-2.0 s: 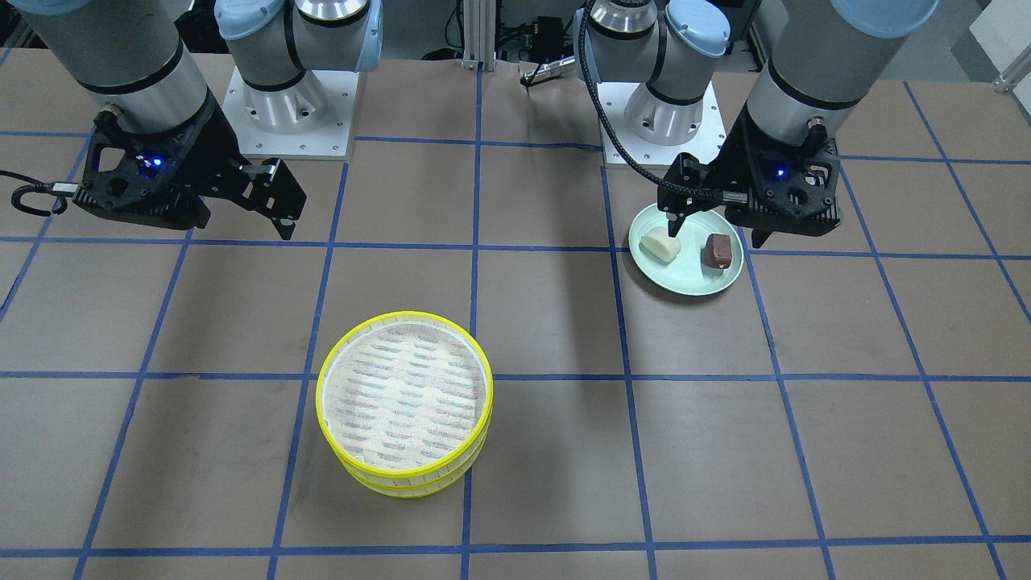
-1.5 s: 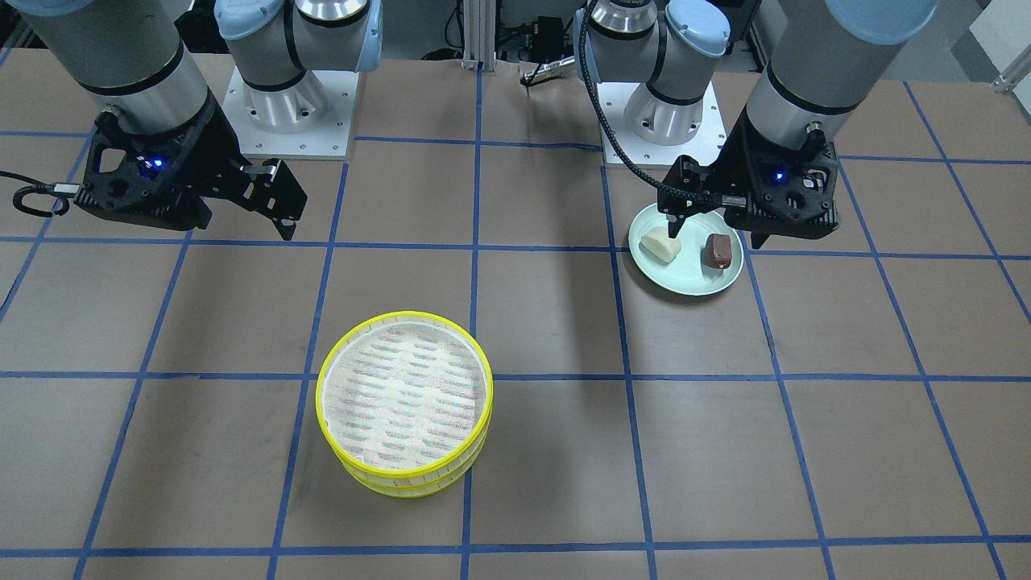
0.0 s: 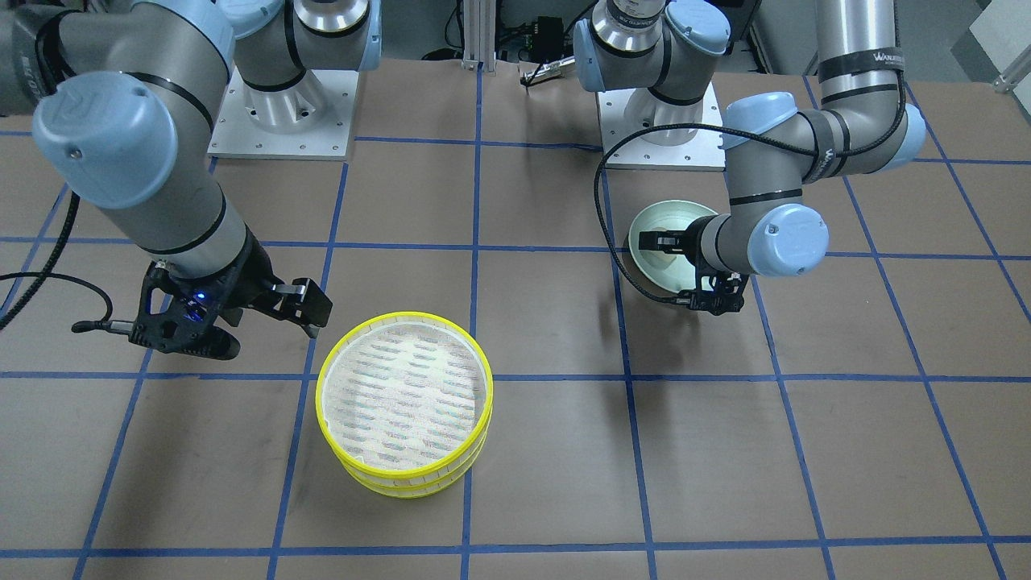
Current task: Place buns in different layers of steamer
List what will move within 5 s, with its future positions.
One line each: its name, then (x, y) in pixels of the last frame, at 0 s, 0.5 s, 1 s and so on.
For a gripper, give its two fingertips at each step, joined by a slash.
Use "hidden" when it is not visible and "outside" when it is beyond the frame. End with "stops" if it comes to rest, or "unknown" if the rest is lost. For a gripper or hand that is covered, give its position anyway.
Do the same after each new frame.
white bun: (659, 245) (659, 245) (659, 245) (665, 245) (672, 246) (680, 246) (669, 277) (591, 314) (498, 351) (455, 383) (455, 410)
yellow-rimmed steamer layer: (404, 398) (404, 398) (404, 398) (386, 392) (361, 385) (337, 377) (257, 365) (232, 360) stops
robot's left gripper: (697, 244)/(648, 241) (696, 245)/(649, 244) (685, 241)/(641, 241) (680, 240)/(642, 240) (666, 242)/(655, 241) (684, 245)/(679, 245) (691, 269)/(687, 268) (595, 312)/(591, 311) (492, 337)/(488, 336) (463, 385)/(459, 384) (458, 406)/(439, 404)
robot's right gripper: (312, 327)/(240, 316) (351, 363)/(284, 353) (351, 379)/(301, 372) (330, 378)/(314, 376) (314, 371)/(308, 370) (267, 357)/(261, 357) (163, 356)/(156, 356) (127, 353)/(119, 353) (130, 350)/(122, 350) stops

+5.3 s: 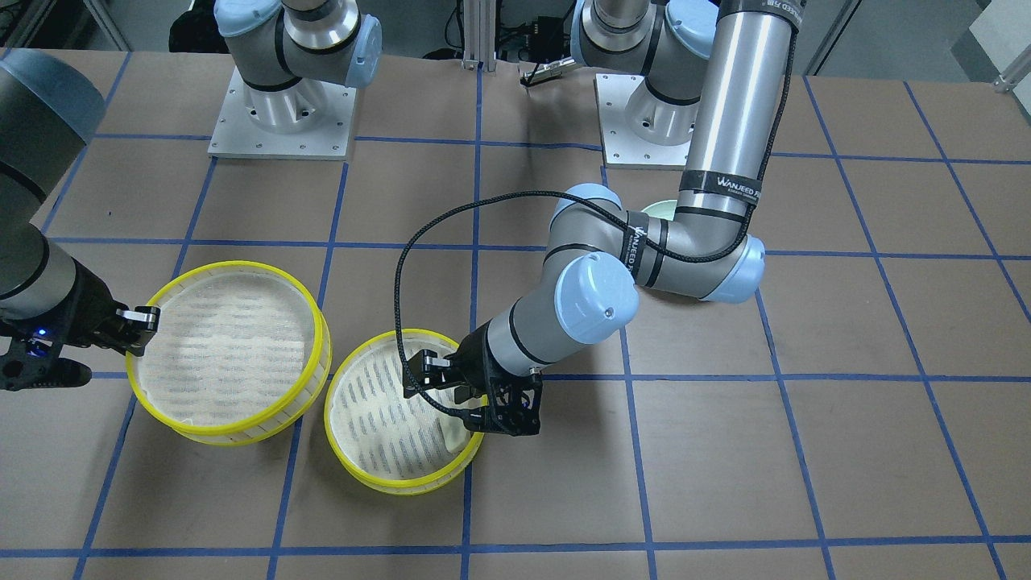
yellow-rimmed steamer layer: (229, 353) (248, 363) (290, 377) (352, 397) (399, 410) (401, 405) (399, 398) (395, 401) stops
robot's left gripper: (454, 397)/(408, 392) (490, 373)/(427, 366) (632, 323)/(565, 314) (733, 262)/(665, 251) (753, 231)/(697, 221) (769, 225)/(717, 221) (754, 241)/(708, 237) (743, 252)/(700, 248) (732, 252)/(703, 250) (720, 249)/(712, 249) (719, 242)/(713, 242)
robot's right gripper: (138, 346)/(131, 346) (143, 348)/(136, 348) (221, 364)/(214, 364) (303, 388)/(297, 387) (318, 388)/(312, 387) (322, 383)/(316, 382) (323, 379)/(317, 378) (318, 381)/(312, 380) stops

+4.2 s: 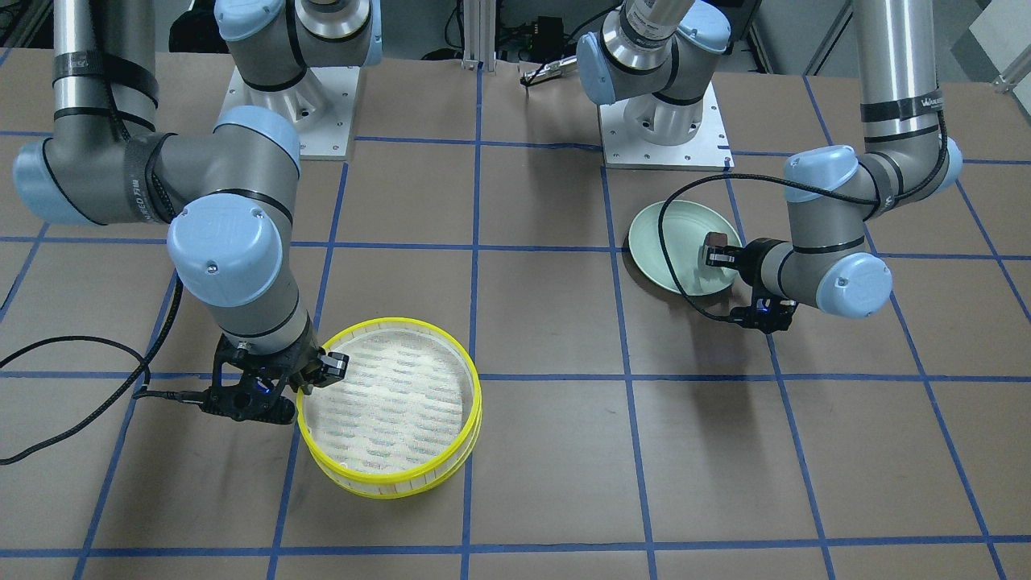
brown bun: (715, 248) (719, 244) (723, 239) (721, 236) (712, 235) (708, 236) (705, 237) (651, 247) (574, 278) (495, 313) (442, 345)
robot's left gripper: (729, 251)/(704, 250) (715, 246)/(709, 245) (728, 238)/(722, 238) (726, 233)/(722, 233) (719, 230)/(714, 230) (716, 231)/(711, 230) (714, 231)/(709, 231) (668, 240)/(663, 240) (560, 264)/(555, 263) (471, 293)/(467, 292) (448, 349)/(443, 348)
robot's right gripper: (306, 385)/(300, 384) (309, 386)/(303, 385) (312, 383)/(305, 382) (312, 381)/(306, 380) (323, 379)/(317, 378) (326, 377)/(316, 376) (331, 362)/(268, 354) (277, 278)/(200, 266) (267, 257)/(189, 245) stops

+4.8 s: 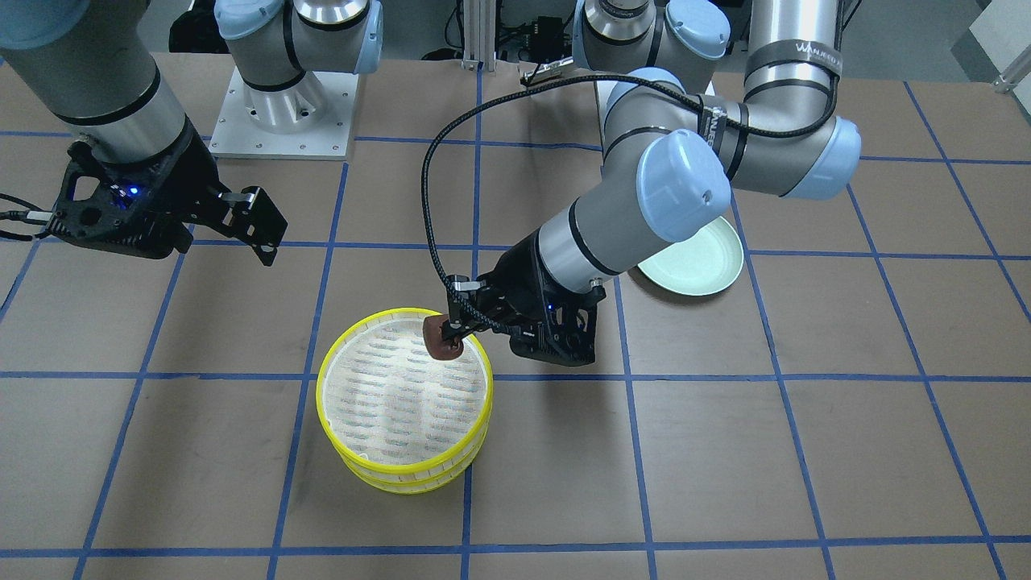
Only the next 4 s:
brown bun: (440, 337) (447, 362) (455, 386) (461, 404) stops
robot's left gripper: (451, 332)/(447, 332) (447, 375)/(441, 374) (454, 373)/(410, 373) (493, 349)/(430, 348) (610, 299)/(541, 295) (700, 234)/(626, 230) (718, 201)/(646, 198) (723, 195)/(654, 193) (725, 195)/(655, 194)

